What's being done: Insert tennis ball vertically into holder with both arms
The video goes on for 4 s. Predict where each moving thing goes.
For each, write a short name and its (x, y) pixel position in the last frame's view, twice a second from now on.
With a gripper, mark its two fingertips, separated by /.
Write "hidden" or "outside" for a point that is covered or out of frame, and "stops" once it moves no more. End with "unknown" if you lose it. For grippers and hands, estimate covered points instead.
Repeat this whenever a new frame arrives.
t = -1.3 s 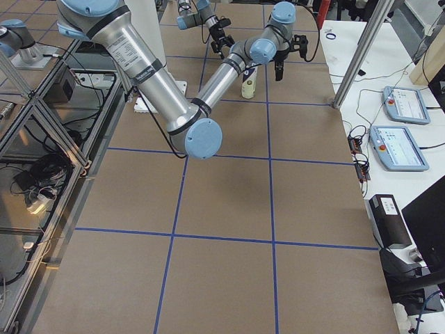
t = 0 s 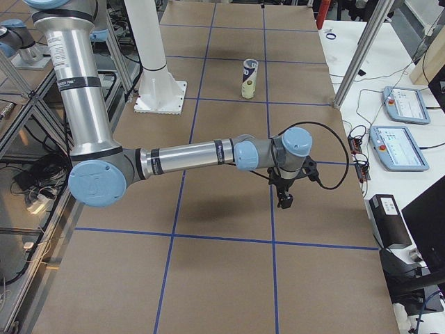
robot's left gripper: (267, 3)/(262, 9) (265, 1)/(262, 8) outside/(257, 3) outside outside stops
robot's right gripper: (271, 185)/(280, 206) (265, 196)/(272, 218) (263, 201)/(269, 224) (254, 210)/(257, 234) (244, 218)/(245, 243) (246, 209)/(245, 234) stops

